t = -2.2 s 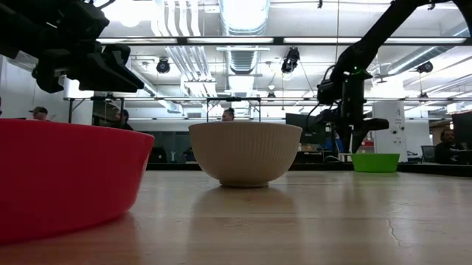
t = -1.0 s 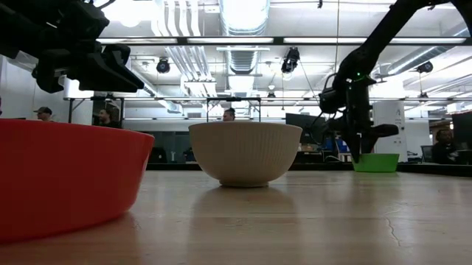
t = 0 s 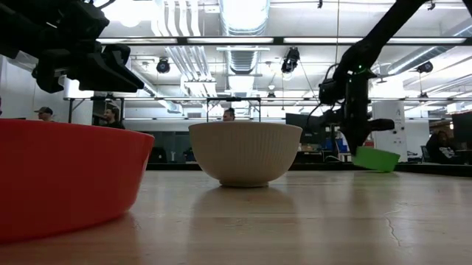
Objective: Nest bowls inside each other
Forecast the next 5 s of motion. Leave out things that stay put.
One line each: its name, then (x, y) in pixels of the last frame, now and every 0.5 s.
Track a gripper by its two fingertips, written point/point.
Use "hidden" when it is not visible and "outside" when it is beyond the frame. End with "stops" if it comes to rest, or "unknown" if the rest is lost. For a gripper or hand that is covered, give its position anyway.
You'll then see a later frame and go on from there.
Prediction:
green bowl: (375, 159) (366, 139) (342, 115) (321, 98) (302, 85) (283, 71) (272, 62) (267, 65) (264, 70) (261, 74) (259, 96)
robot's right gripper: (353, 155)/(353, 155) (347, 132)/(347, 132) (324, 104)/(324, 104) (301, 77)/(301, 77) (286, 55)/(286, 55) (269, 45)/(269, 45) (256, 42)/(256, 43) (257, 25)/(257, 25) (252, 24)/(252, 25) (246, 48)/(246, 48) (243, 75)/(243, 76)

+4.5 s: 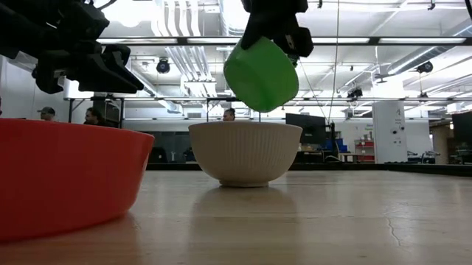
green bowl: (261, 74) (259, 96) (260, 113) (262, 119) (252, 120) (249, 120) (249, 121) (249, 121) (249, 121) hidden hidden
robot's right gripper: (246, 48)/(246, 48) (243, 75)/(243, 76) (243, 95)/(243, 95) (245, 108)/(245, 108) (240, 100)/(245, 106) (235, 83)/(242, 92) (236, 80)/(242, 90) (237, 96)/(244, 105) (239, 99)/(246, 108) (243, 122)/(248, 127) (241, 118)/(248, 125)

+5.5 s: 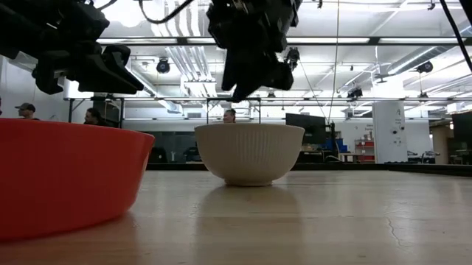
robot's right gripper: (227, 88)/(235, 99) (205, 11)/(212, 27) outside outside outside outside outside/(331, 12) (353, 22)/(348, 36) (359, 30)/(354, 43) (361, 28)/(355, 40) (368, 27)/(363, 39)

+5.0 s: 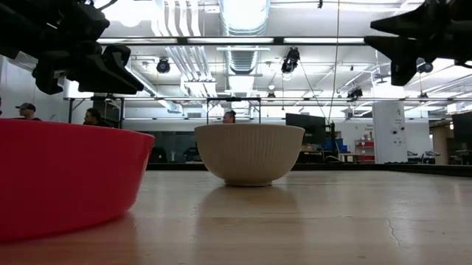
robot's left gripper: (142, 88)/(136, 91) (142, 88)/(136, 91) (142, 88)/(136, 91) (142, 88)/(136, 91) (142, 88)/(136, 91) (142, 88)/(136, 91) (142, 87)/(136, 92) (141, 90)/(136, 87) (134, 86)/(130, 78) (123, 60)/(121, 52) (112, 62)/(109, 51)
robot's right gripper: (368, 27)/(363, 39) (376, 38)/(371, 49) (375, 46)/(371, 57) stops

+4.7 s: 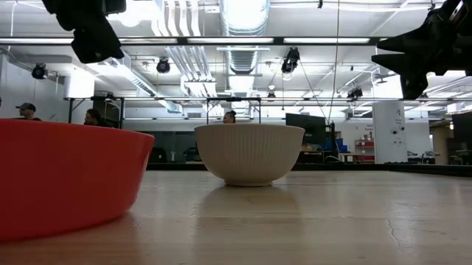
red bowl: (60, 178) (60, 178) (60, 178) (60, 178) (60, 178) (60, 178) (60, 178) (63, 179) (67, 142) (90, 78) (137, 54)
robot's left gripper: (121, 58)/(119, 48) (104, 64)/(103, 52) (99, 76)/(104, 60) (58, 87)/(68, 60) (41, 120)/(55, 98) (31, 141)/(47, 123) (22, 172)/(40, 156) outside/(5, 191) (1, 194)/(1, 194) (76, 130)/(76, 130) (148, 90)/(148, 90)

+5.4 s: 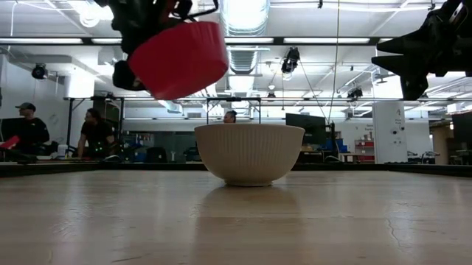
red bowl: (178, 60) (193, 66) (203, 70) (235, 90) (247, 105) (245, 122) (247, 127) (250, 128) (253, 128) (250, 133) (251, 138)
robot's left gripper: (170, 94)/(170, 94) (176, 89)/(176, 89) (193, 101)/(193, 101) (220, 116)/(220, 116) (232, 121)/(233, 121) (224, 134)/(224, 134) (228, 137)/(229, 136) (225, 138)/(231, 134) (232, 126)/(241, 119) (229, 122)/(238, 114) (230, 114)/(244, 99)

